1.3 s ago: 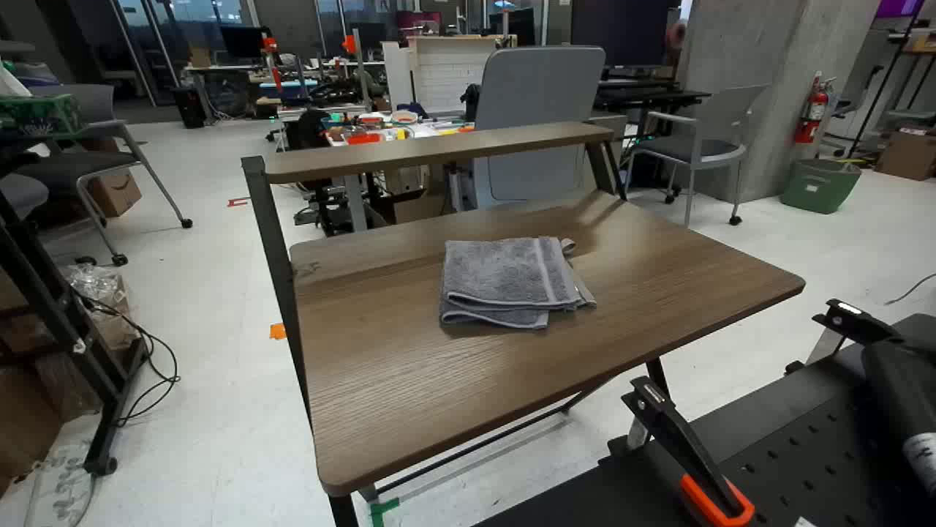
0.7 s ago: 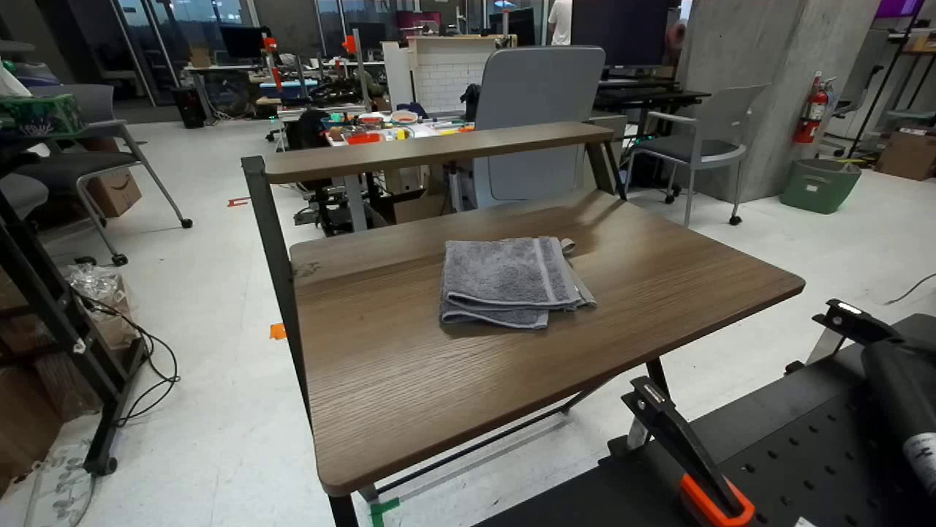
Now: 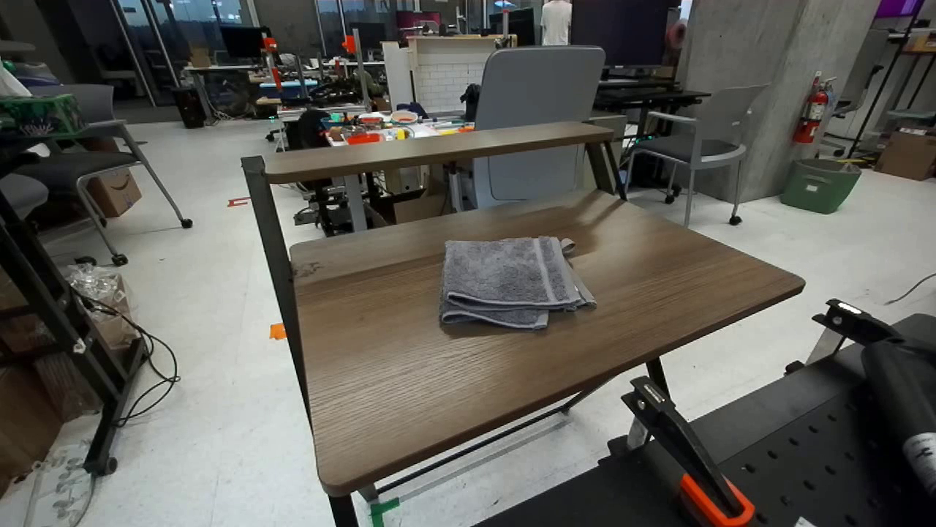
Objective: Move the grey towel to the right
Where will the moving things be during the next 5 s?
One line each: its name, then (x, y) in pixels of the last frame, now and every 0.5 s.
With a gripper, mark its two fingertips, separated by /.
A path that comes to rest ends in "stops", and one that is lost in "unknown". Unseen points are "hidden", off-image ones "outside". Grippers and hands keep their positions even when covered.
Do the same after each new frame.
grey towel: (512, 281) (512, 281) (512, 281) (512, 281) (512, 281) (519, 278) (553, 265) (588, 252) (620, 241) (636, 236) (635, 234)
robot gripper: outside outside outside (442, 228)/(518, 230) (452, 251)/(521, 255) (467, 266)/(530, 273) (506, 251)/(562, 261) (545, 235)/(595, 250) (582, 222)/(627, 240) (593, 205)/(640, 224) (584, 187)/(635, 206)

